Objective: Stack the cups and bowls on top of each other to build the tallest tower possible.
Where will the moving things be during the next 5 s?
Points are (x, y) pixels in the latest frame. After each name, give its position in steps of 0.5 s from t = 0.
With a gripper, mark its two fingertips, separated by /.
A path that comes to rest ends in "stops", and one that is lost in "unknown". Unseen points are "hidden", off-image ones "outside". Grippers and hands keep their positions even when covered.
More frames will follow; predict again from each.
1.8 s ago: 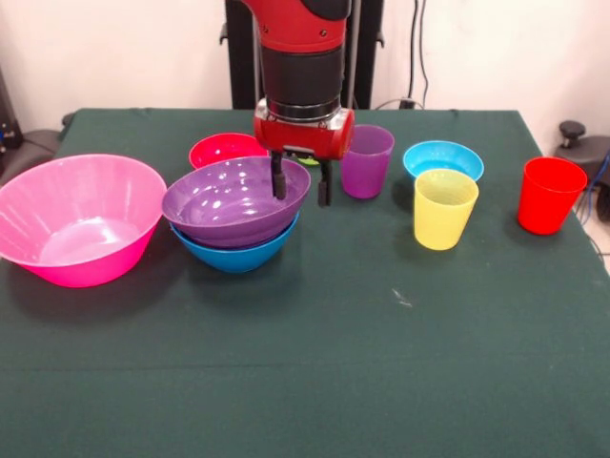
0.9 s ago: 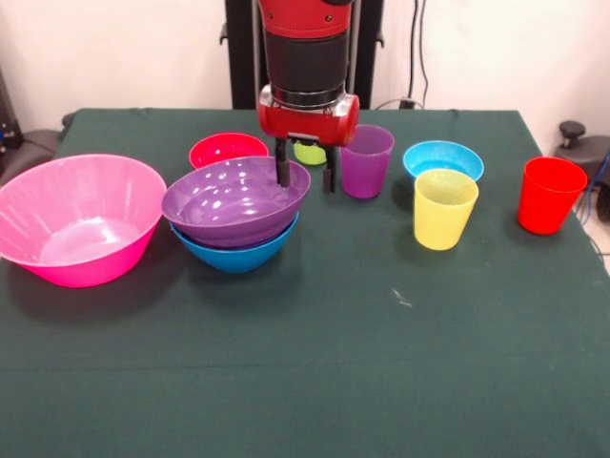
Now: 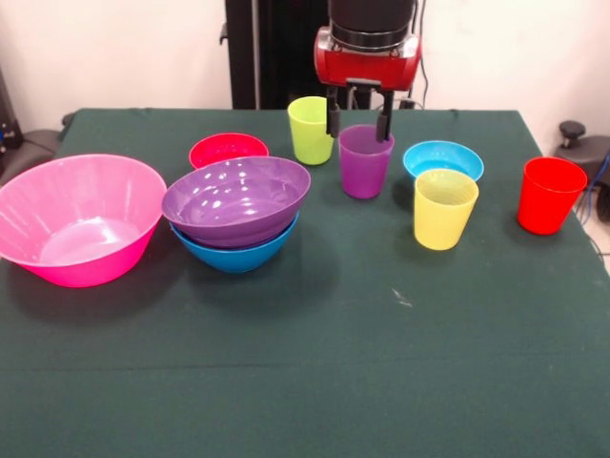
gripper: (377, 141)/(341, 137) (375, 141)/(340, 137) (371, 139)/(335, 134) (370, 136)/(335, 131) (371, 135)/(336, 130) (371, 134)/(337, 129) (371, 134)/(337, 129) (370, 134)/(336, 129) (360, 129)/(326, 124) (354, 119)/(322, 114) (349, 113)/(318, 108)

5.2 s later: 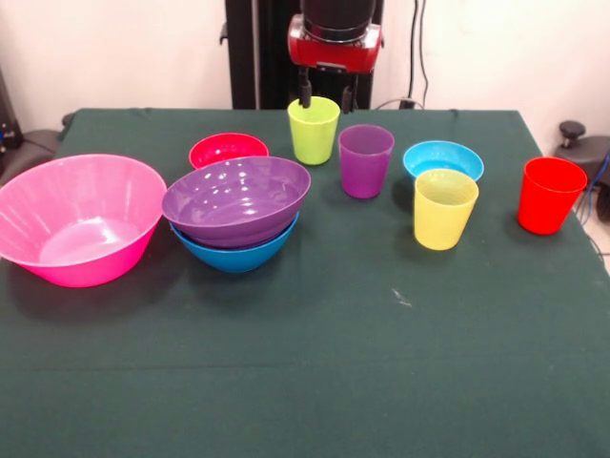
gripper: (344, 112)/(313, 108) (326, 94)/(294, 88) (321, 89)/(290, 83) (327, 114)/(296, 109) (328, 138)/(298, 135) (329, 135)/(300, 133) (317, 134)/(288, 131) (312, 134)/(283, 131) (313, 140)/(285, 138) (308, 141)/(281, 139) (302, 141)/(274, 139)

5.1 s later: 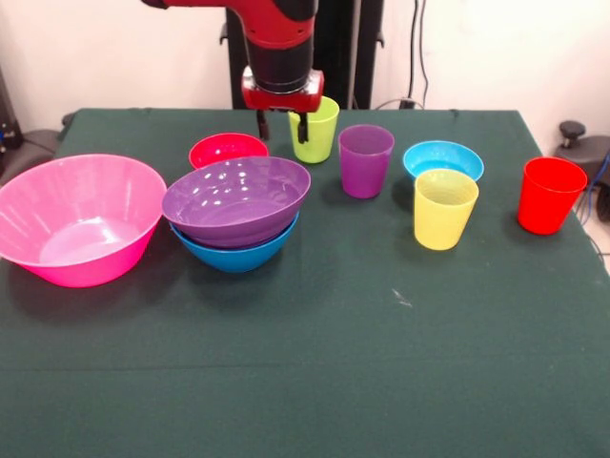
gripper: (301, 142)/(274, 139) (295, 147)/(267, 145) (292, 152)/(263, 150) (282, 156)/(254, 153) (263, 154)/(235, 152) (262, 150)/(235, 149) (276, 154)/(249, 154) (275, 155)/(249, 155) (273, 155)/(247, 155) (273, 155)/(247, 155) (267, 167)/(240, 167)

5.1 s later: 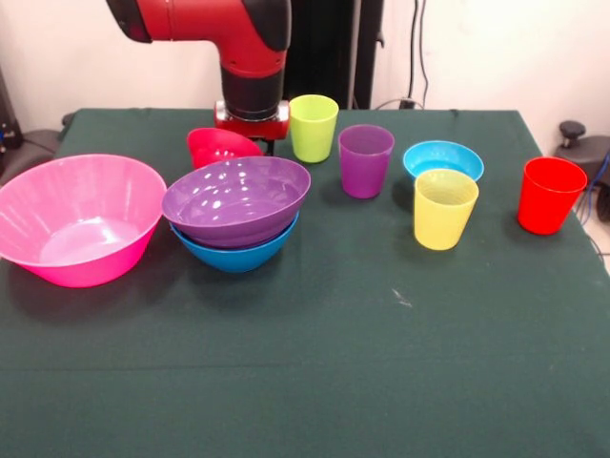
small red bowl: (223, 153) (223, 153) (218, 150) (213, 147) (213, 147) (210, 146) (198, 147) (197, 147) (204, 147) stops
gripper: (266, 170)/(239, 170) (265, 170)/(239, 169) (246, 179)/(246, 179) (227, 188)/(227, 188) (216, 175)/(216, 175) (198, 135)/(198, 135) (197, 125)/(197, 125) (201, 131)/(201, 131) (218, 143)/(189, 137) (220, 145)/(191, 140) (243, 132)/(213, 127)

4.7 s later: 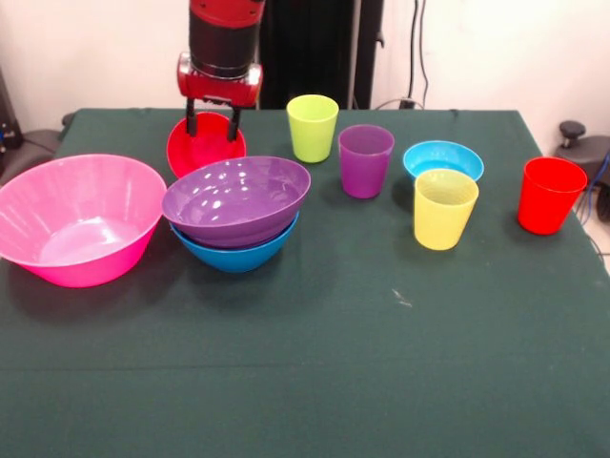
gripper: (232, 139)/(203, 134) (253, 132)/(224, 128) (272, 135)/(243, 134) (296, 134)/(267, 135) (309, 133)/(281, 136) (309, 133)/(281, 136) (309, 135)/(279, 139) (304, 137)/(273, 141) (284, 133)/(252, 138) (268, 134)/(236, 139) (255, 138)/(223, 143)

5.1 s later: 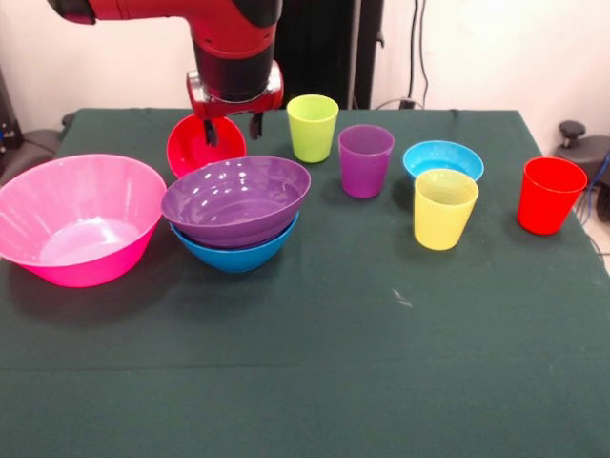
gripper: (254, 139)/(222, 144) (253, 146)/(223, 152) (262, 149)/(234, 155) (257, 134)/(229, 140) (231, 113)/(202, 117) (213, 109)/(183, 113) (215, 118)/(188, 123) (235, 103)/(210, 109) (241, 93)/(216, 99) (243, 89)/(217, 95) (260, 89)/(233, 95)

